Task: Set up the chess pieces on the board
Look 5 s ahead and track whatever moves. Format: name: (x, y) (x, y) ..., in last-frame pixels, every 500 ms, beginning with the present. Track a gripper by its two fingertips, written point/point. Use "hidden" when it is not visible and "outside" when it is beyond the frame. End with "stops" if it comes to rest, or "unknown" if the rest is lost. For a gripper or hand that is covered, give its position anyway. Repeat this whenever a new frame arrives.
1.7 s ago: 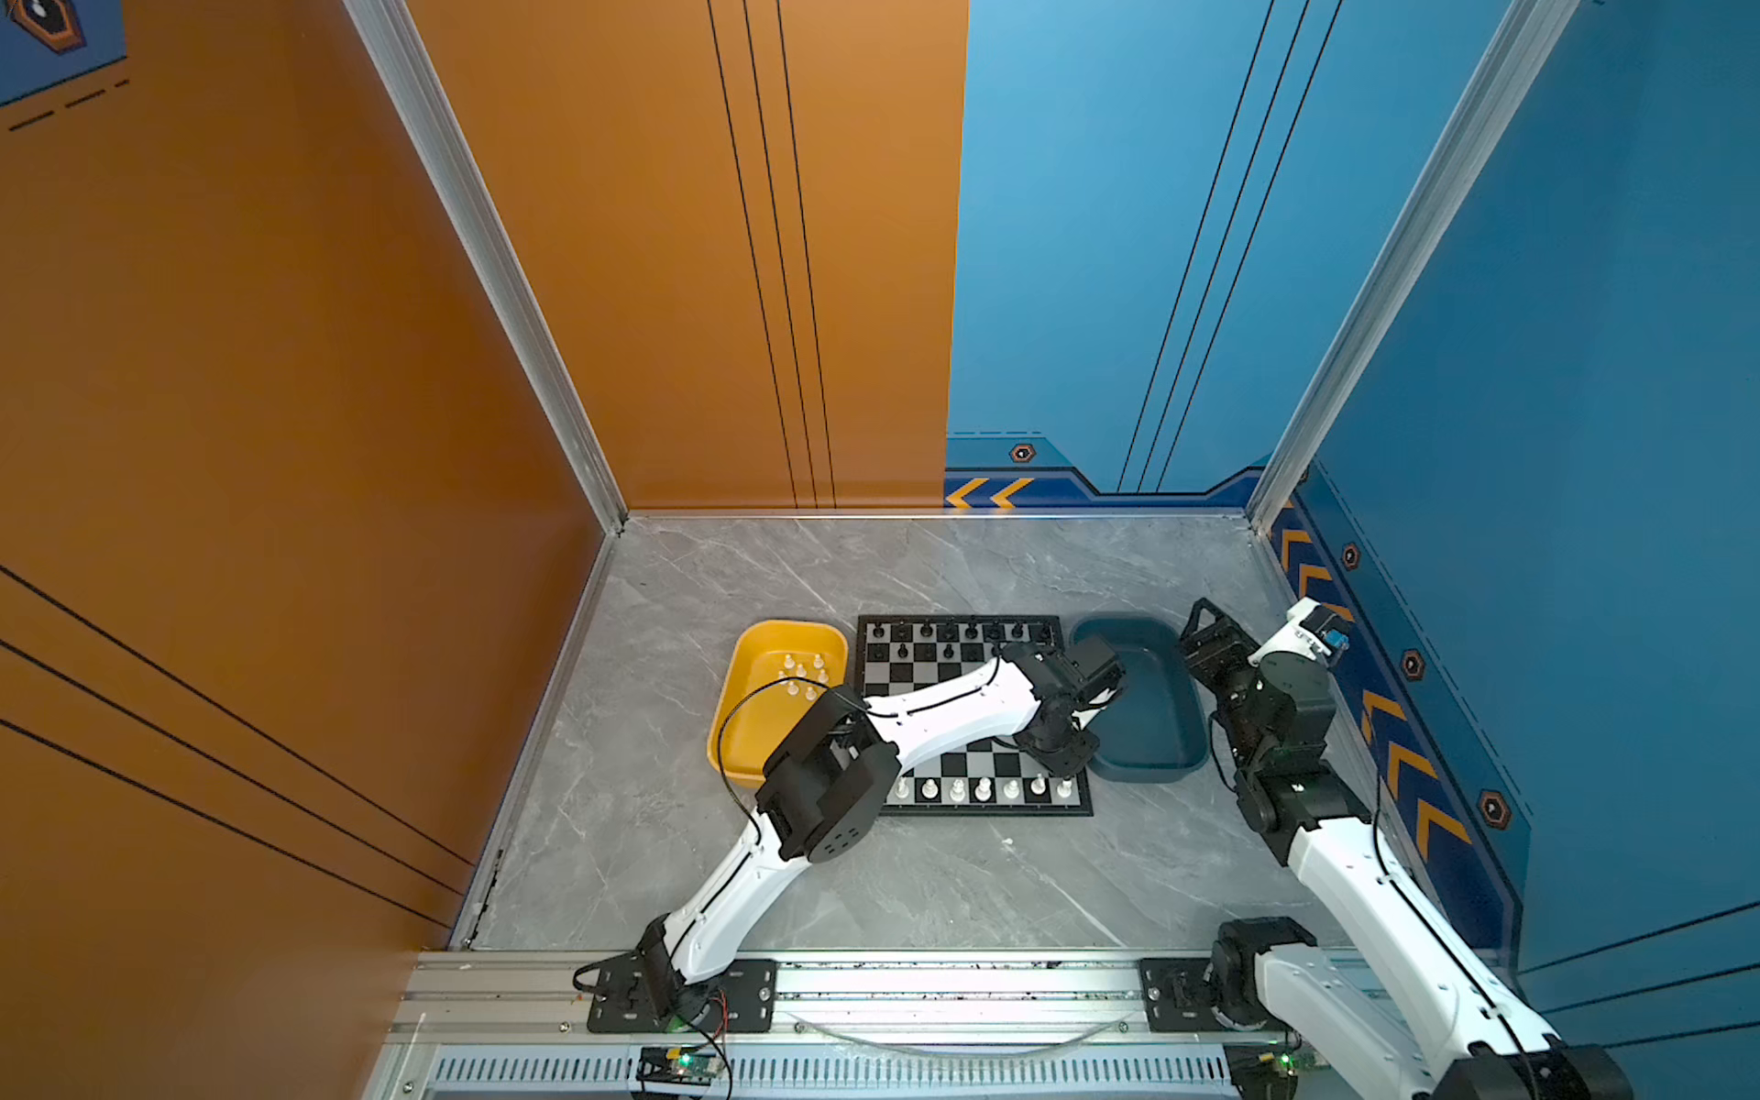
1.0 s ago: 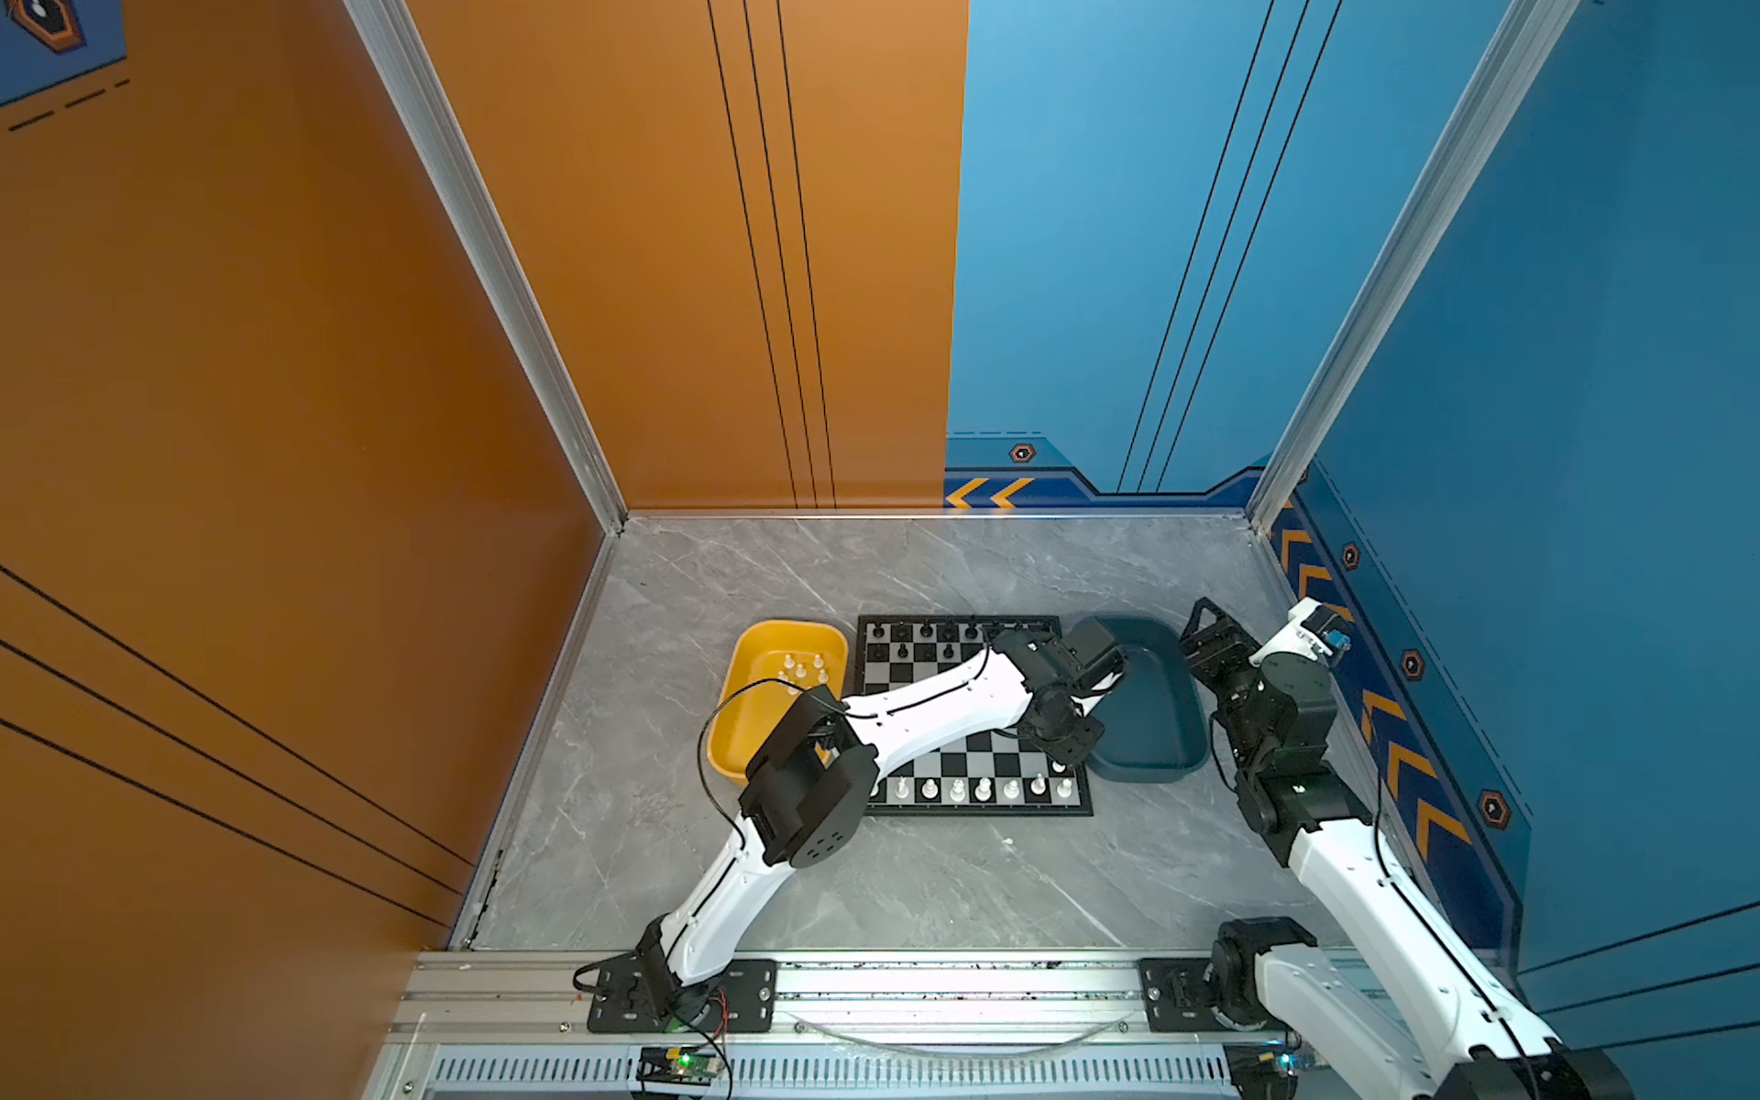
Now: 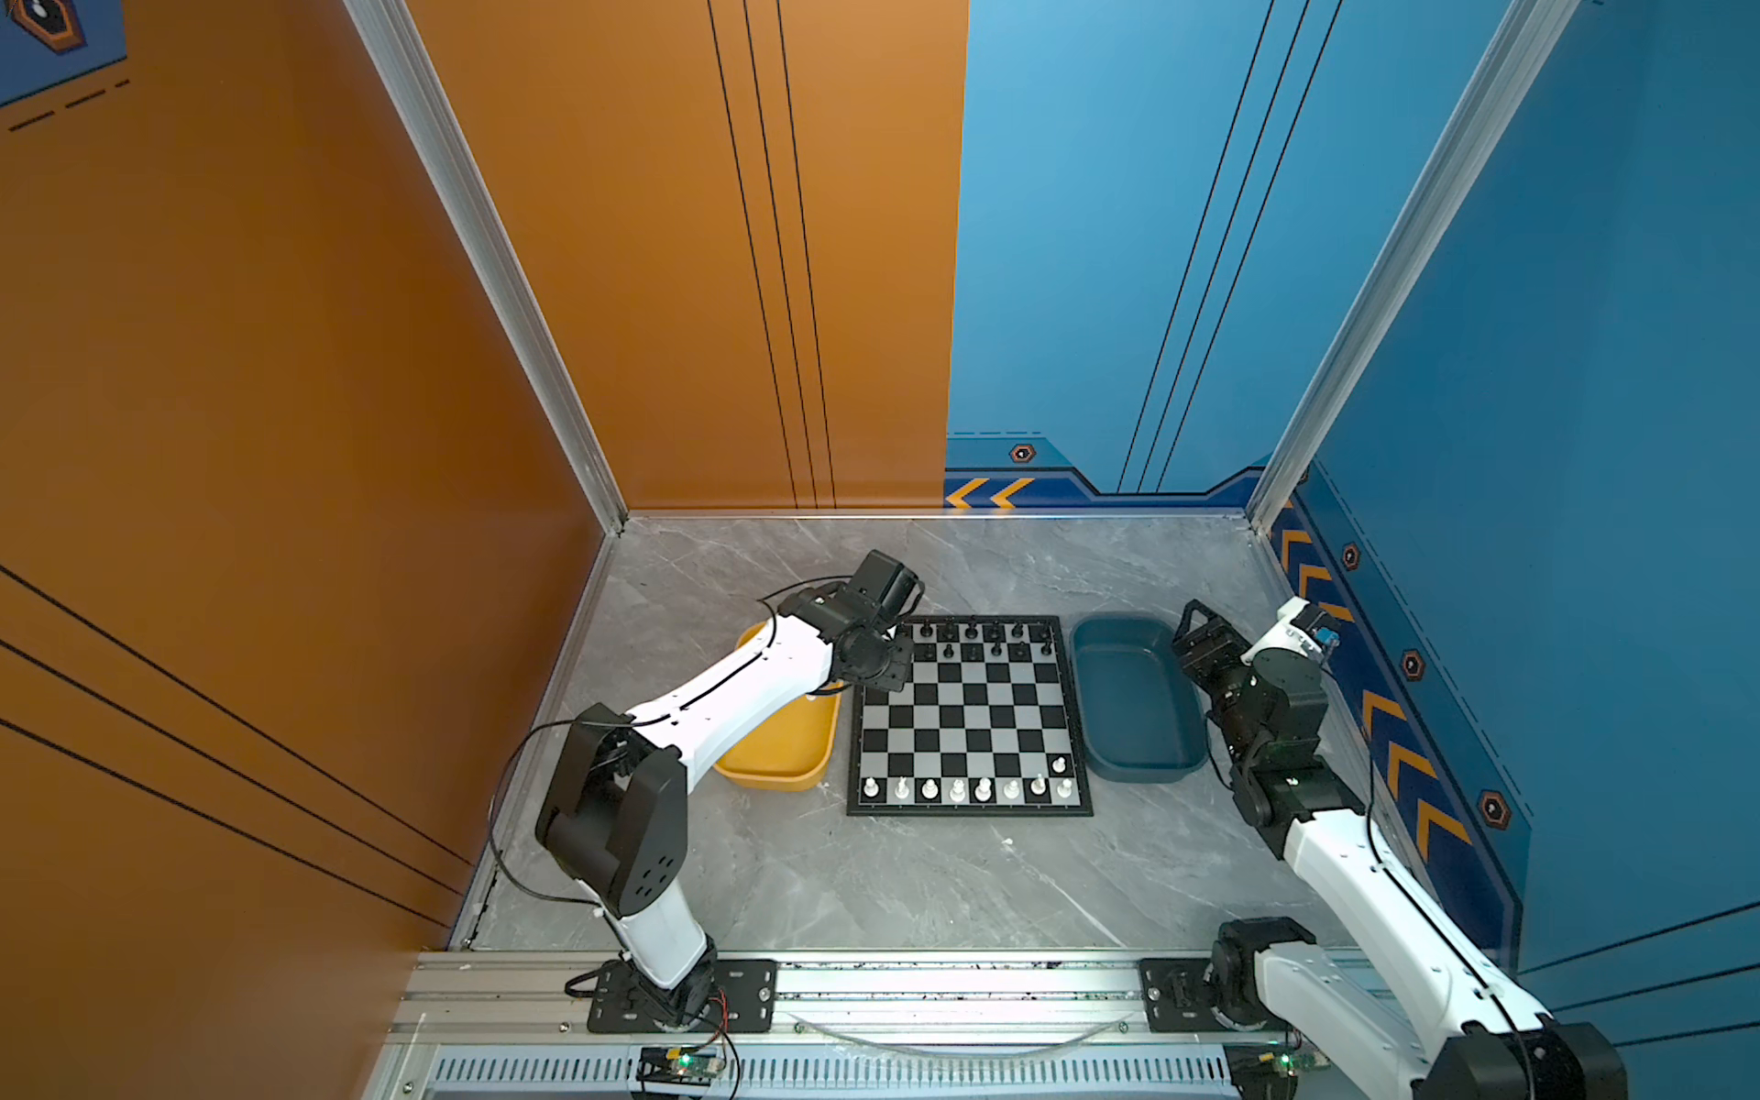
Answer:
robot's left gripper: (876, 665)/(892, 670) (820, 671)/(837, 673) (806, 673)/(823, 675) (804, 678)/(820, 679) (802, 686)/(817, 687) (804, 689)/(814, 689) (812, 689)/(816, 689) (820, 678)/(825, 679) (844, 656)/(849, 657) (925, 651)/(930, 653) (1001, 704)/(1006, 706)
robot's right gripper: (1191, 604)/(1226, 636) (1179, 605)/(1215, 637) (1169, 598)/(1205, 629) (1166, 599)/(1203, 630) (1166, 597)/(1202, 628) (1166, 597)/(1203, 627) (1163, 595)/(1205, 630) (1171, 587)/(1219, 628) (1215, 590)/(1250, 643) (1232, 594)/(1262, 651) (1247, 601)/(1276, 659)

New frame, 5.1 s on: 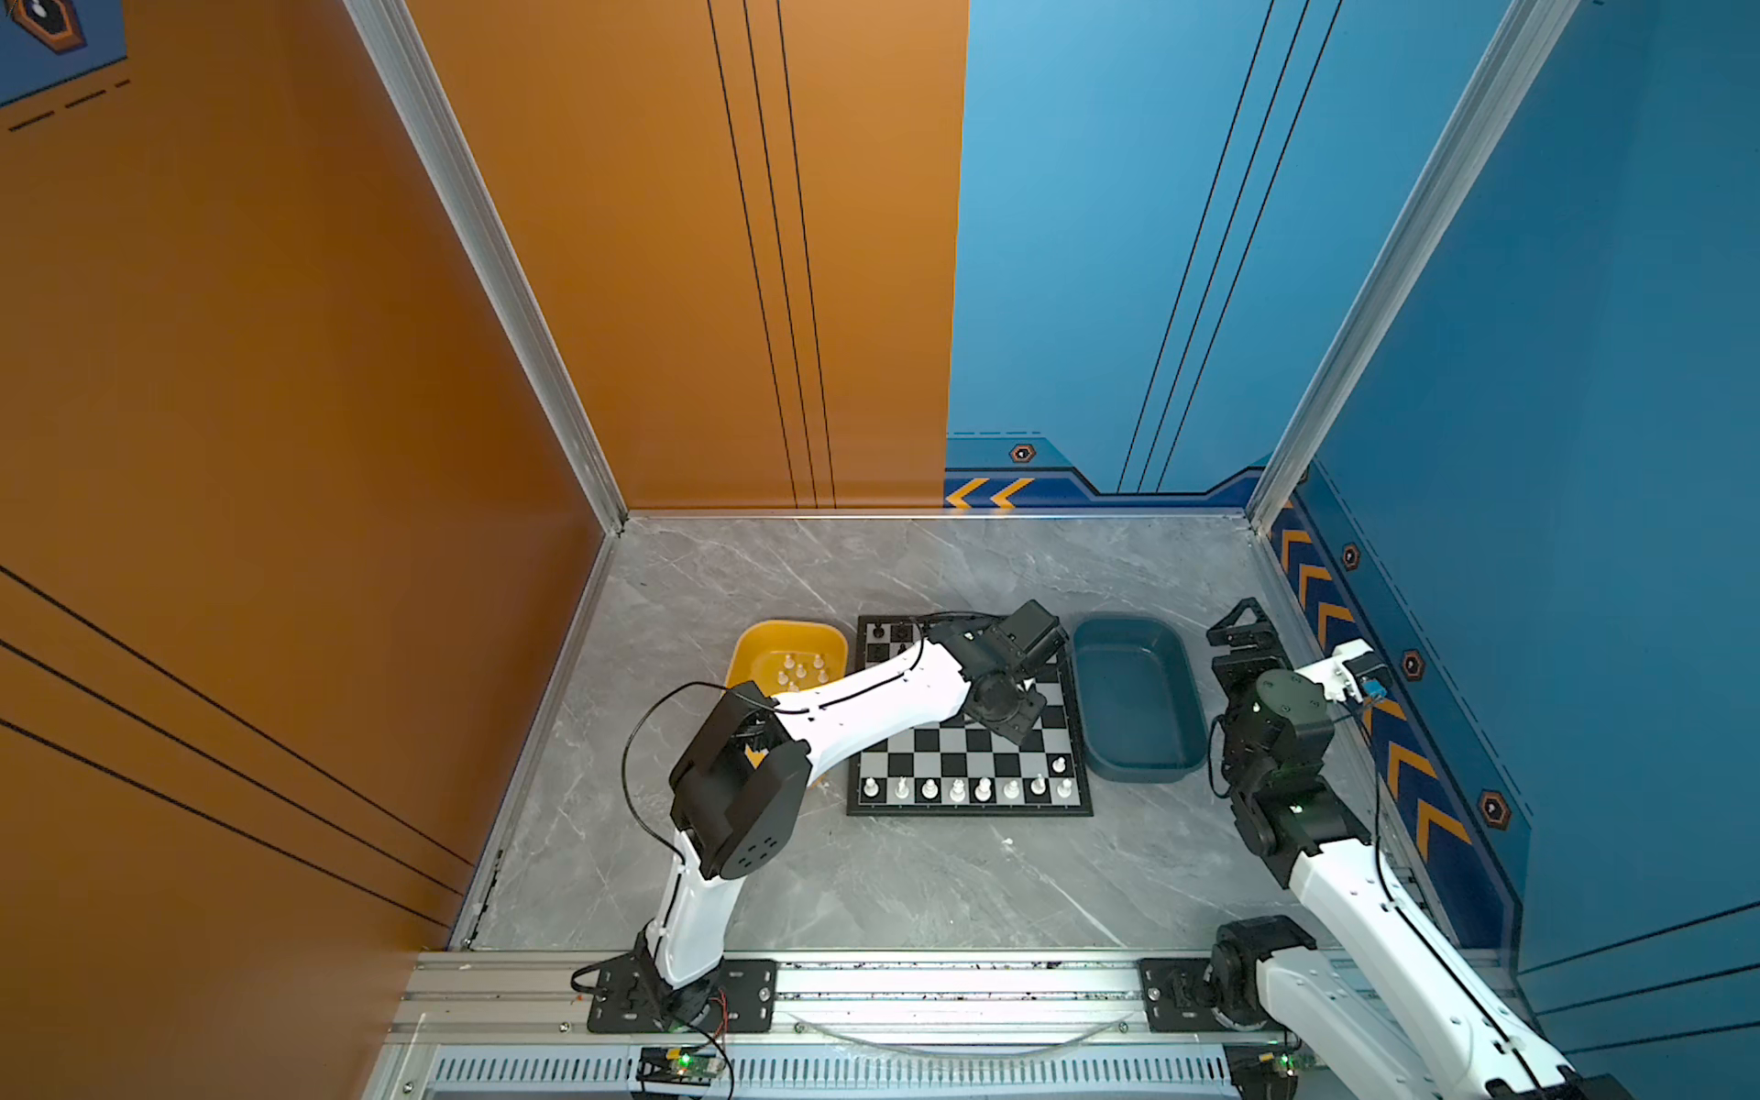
robot's left gripper: (1007, 713)/(1011, 716) (1031, 737)/(1035, 739) (1040, 752)/(1045, 755) (1041, 757)/(1045, 760) (1041, 761)/(1045, 764) (1039, 760)/(1046, 765) (1035, 758)/(1049, 768) (1037, 760)/(1048, 768) (1035, 759)/(1049, 769) (1034, 757)/(1050, 769) (1030, 724)/(1047, 736)

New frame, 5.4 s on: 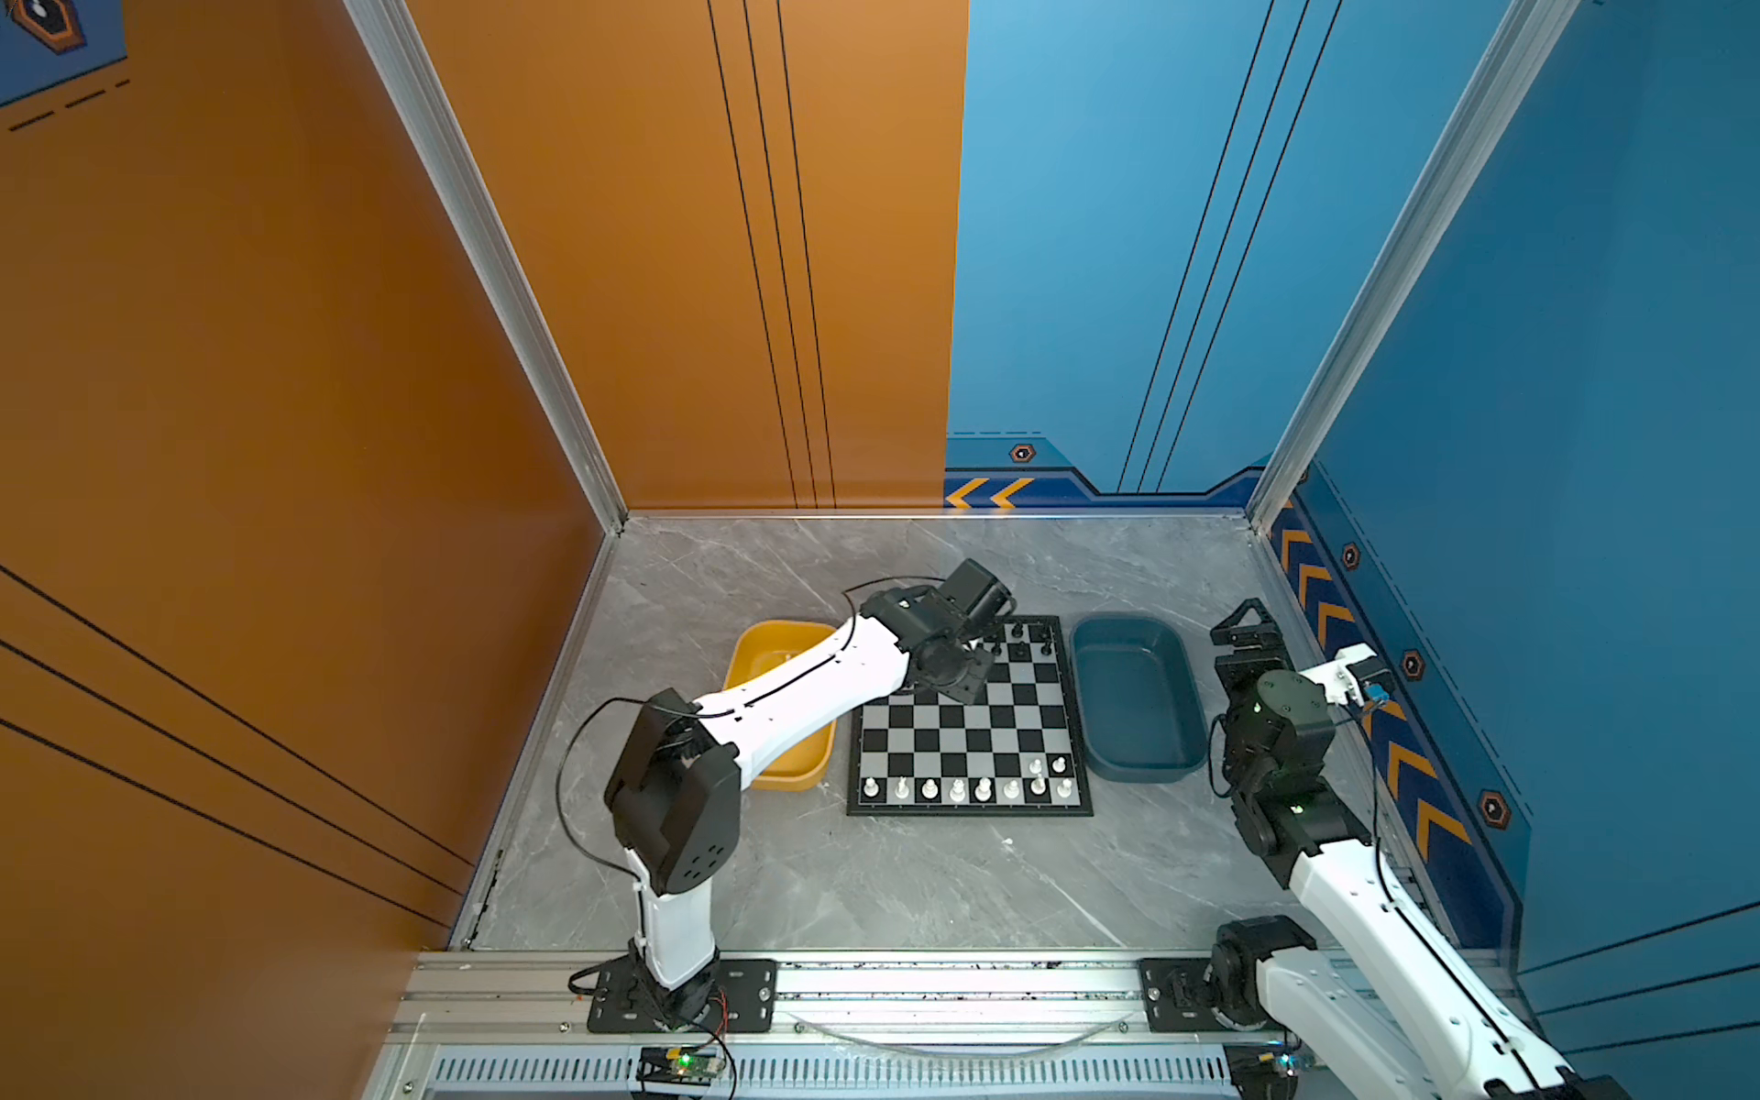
robot's left gripper: (948, 668)/(966, 677) (831, 659)/(851, 663) (791, 667)/(811, 668) (780, 676)/(799, 676) (782, 683)/(798, 683) (784, 680)/(798, 680) (790, 684)/(796, 684) (795, 672)/(799, 672) (856, 654)/(860, 655) (951, 705)/(955, 707) (993, 732)/(997, 734)

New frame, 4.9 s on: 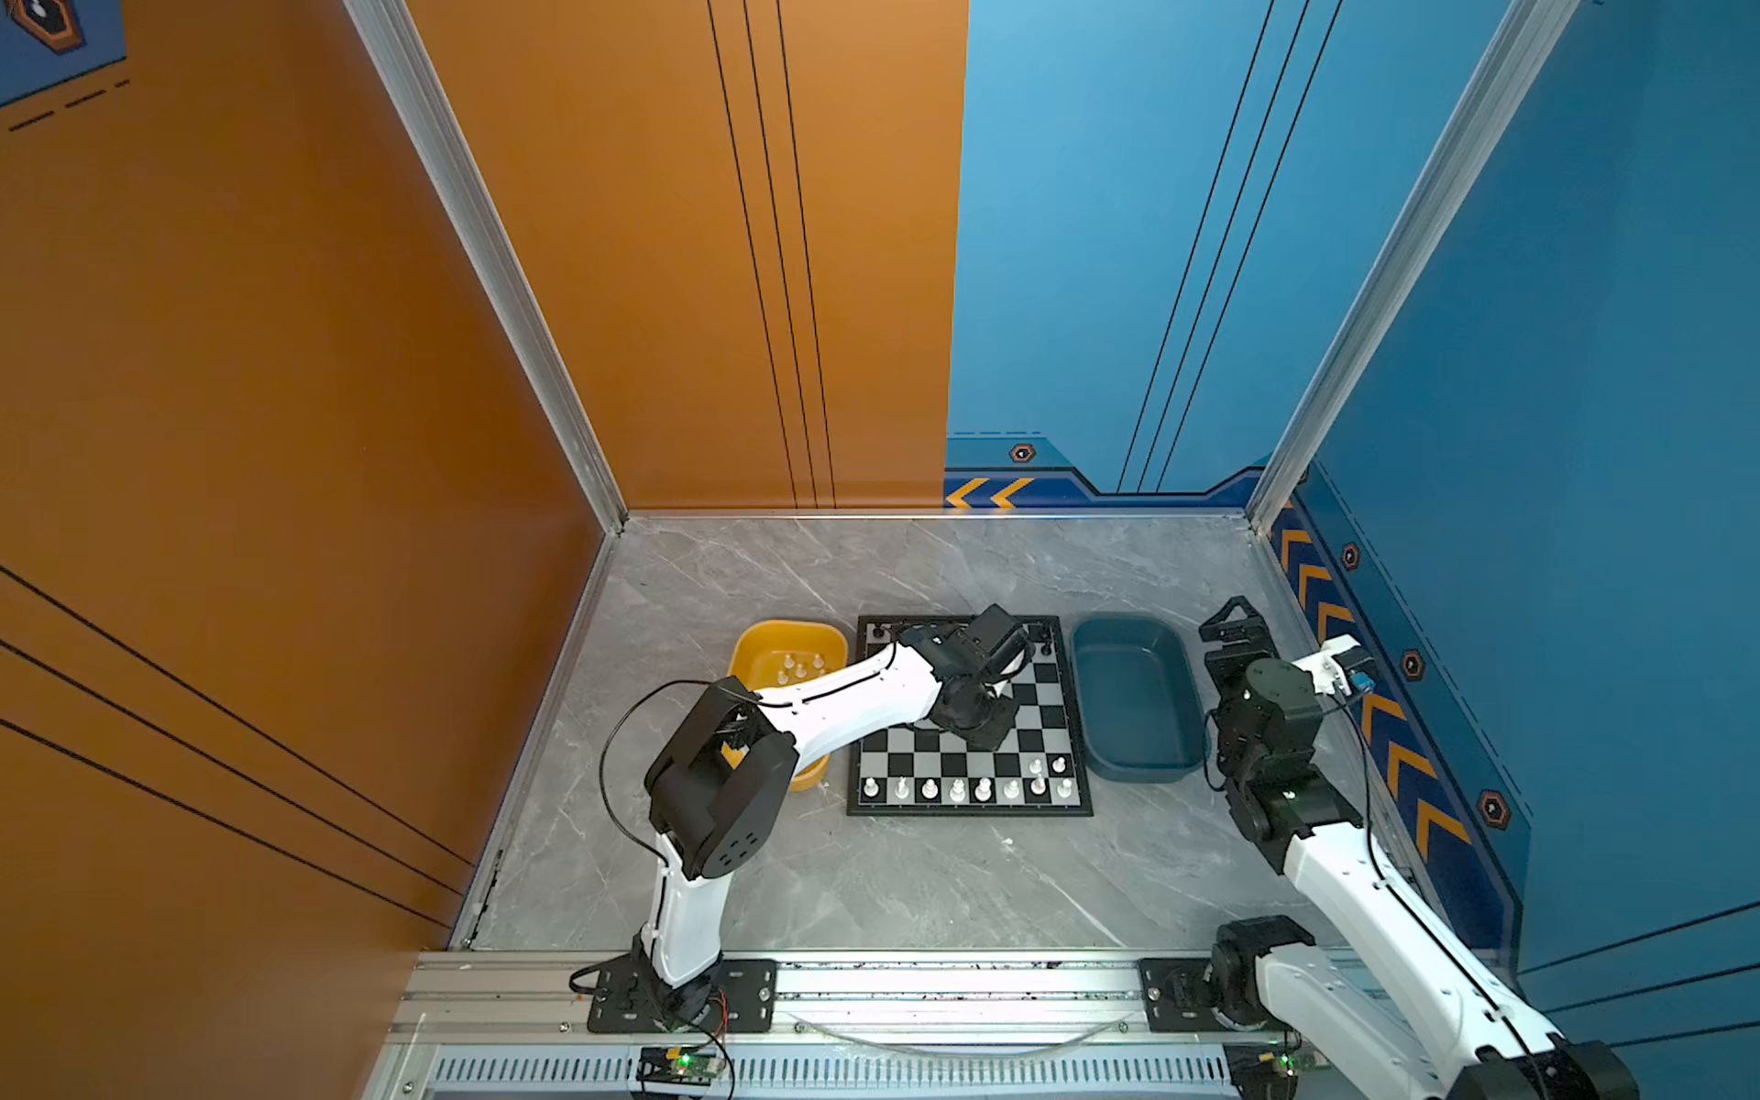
robot's left gripper: (988, 730)/(991, 731) (1006, 740)/(1010, 742) (1009, 756)/(1013, 758) (1012, 760)/(1016, 762) (1009, 758)/(1020, 764) (1011, 758)/(1023, 765) (1014, 759)/(1026, 766) (1005, 743)/(1021, 752) (883, 664)/(902, 669) (780, 655)/(800, 655) (771, 668)/(789, 667)

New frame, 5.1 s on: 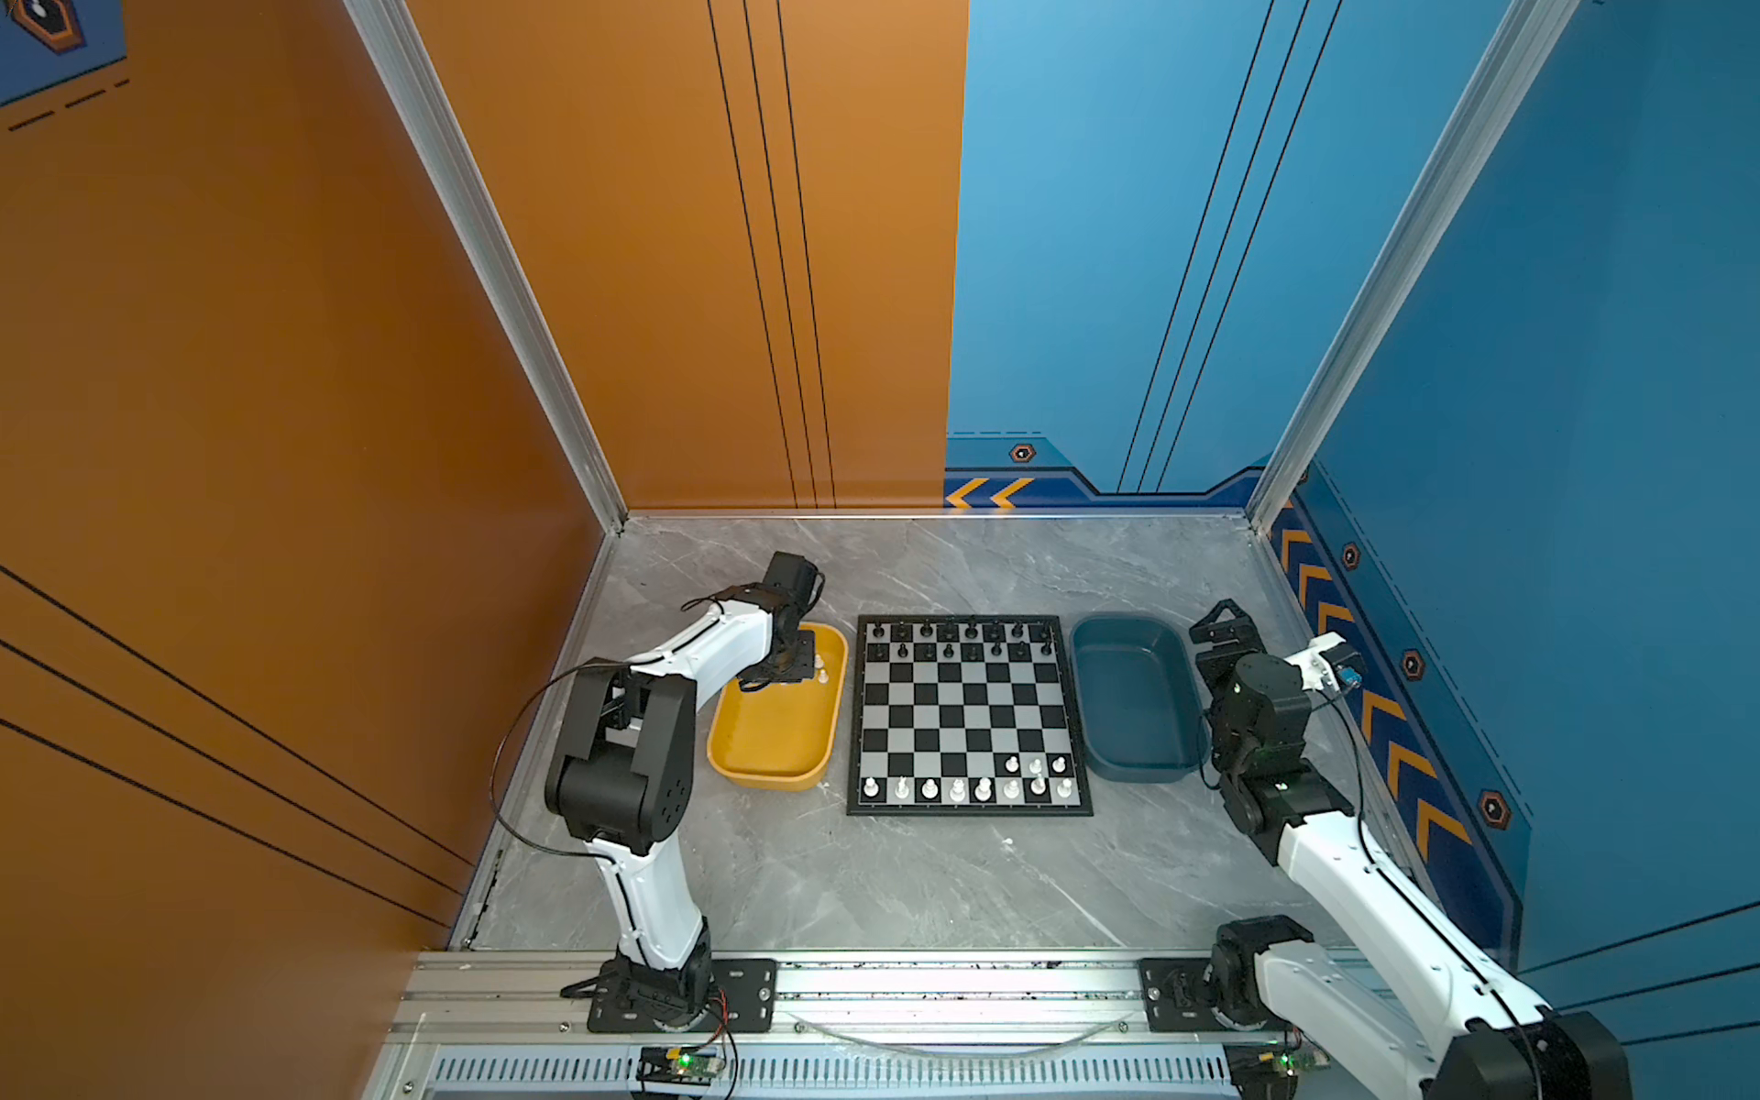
robot's left gripper: (769, 671)/(787, 670) (769, 671)/(785, 670) (776, 674)/(787, 674) (779, 674)/(784, 674) (812, 660)/(816, 660) (897, 681)/(901, 683) (921, 695)/(925, 696) (967, 740)/(971, 742) (986, 751)/(990, 753) (986, 760)/(990, 763) (985, 765)/(995, 771)

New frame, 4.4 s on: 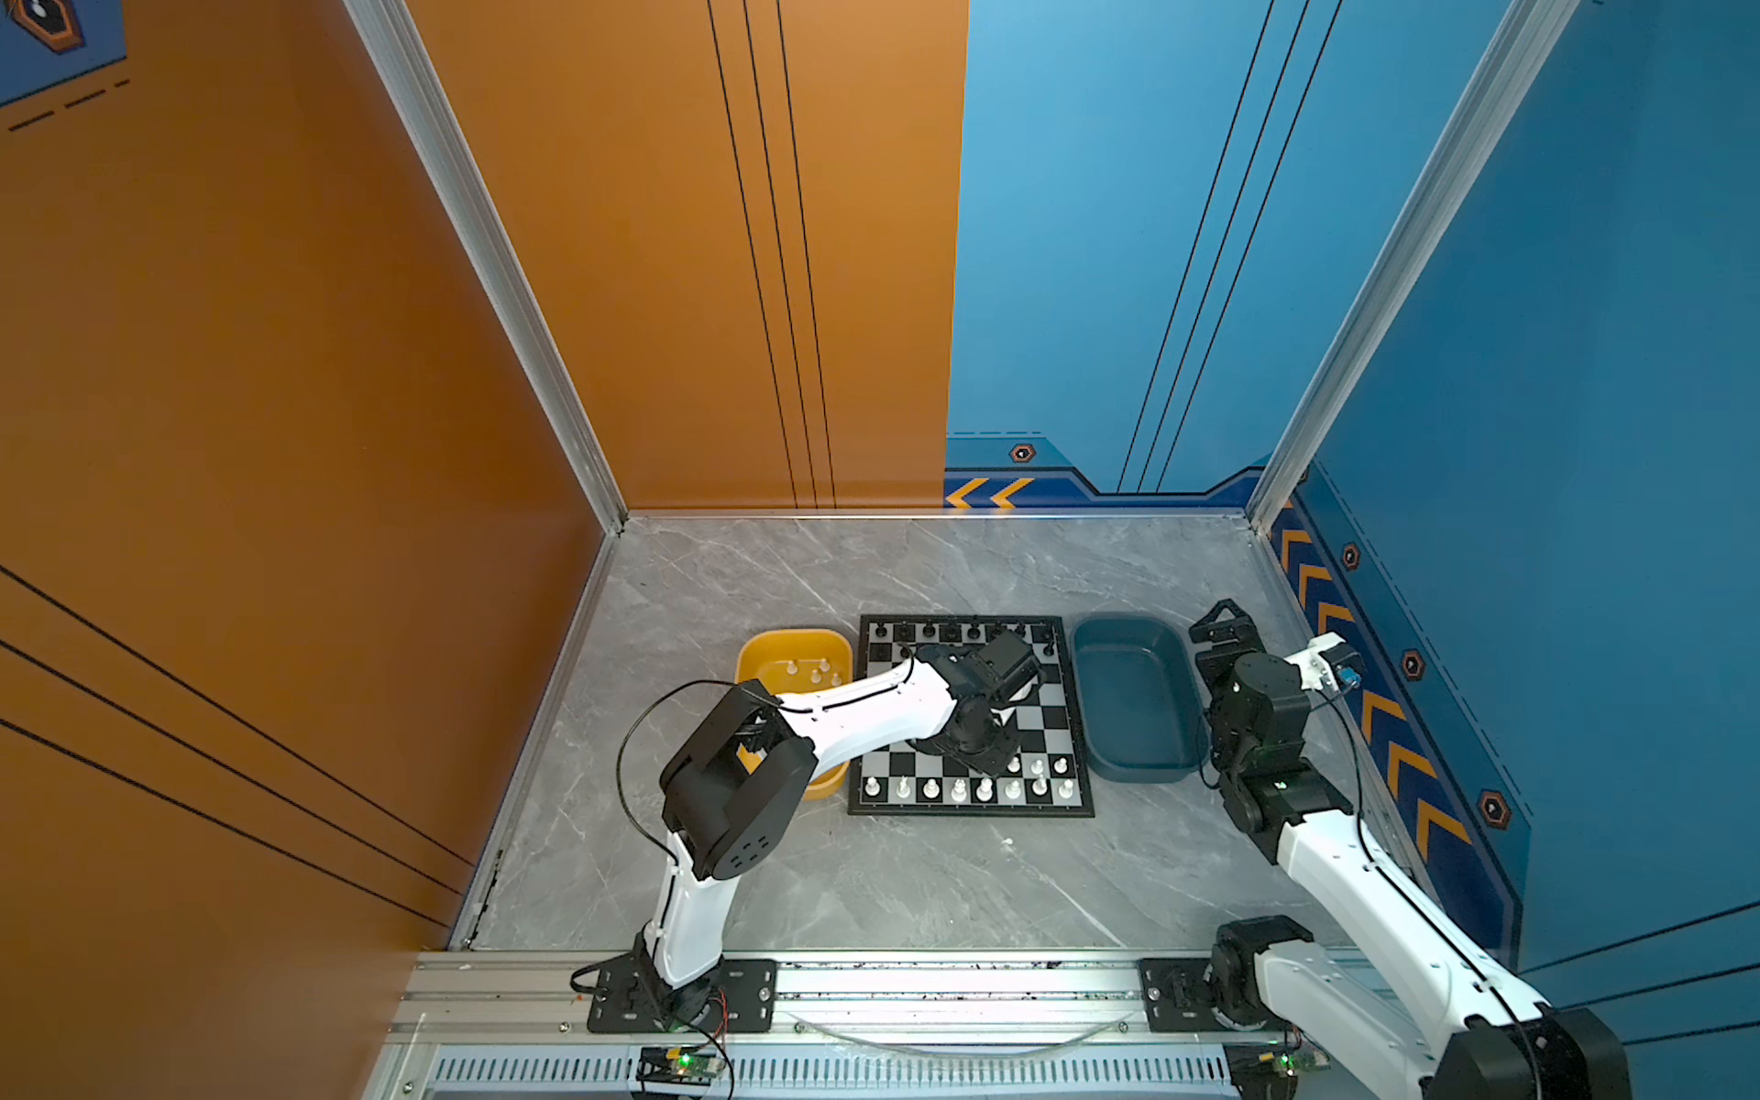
robot's left gripper: (987, 759)/(991, 761) (986, 762)/(994, 768) (983, 764)/(997, 773) (985, 756)/(1000, 765) (939, 693)/(956, 701) (821, 669)/(838, 672) (800, 665)/(817, 666) (800, 666)/(816, 666) (805, 672)/(819, 673) (813, 672)/(817, 672) (823, 665)/(827, 665)

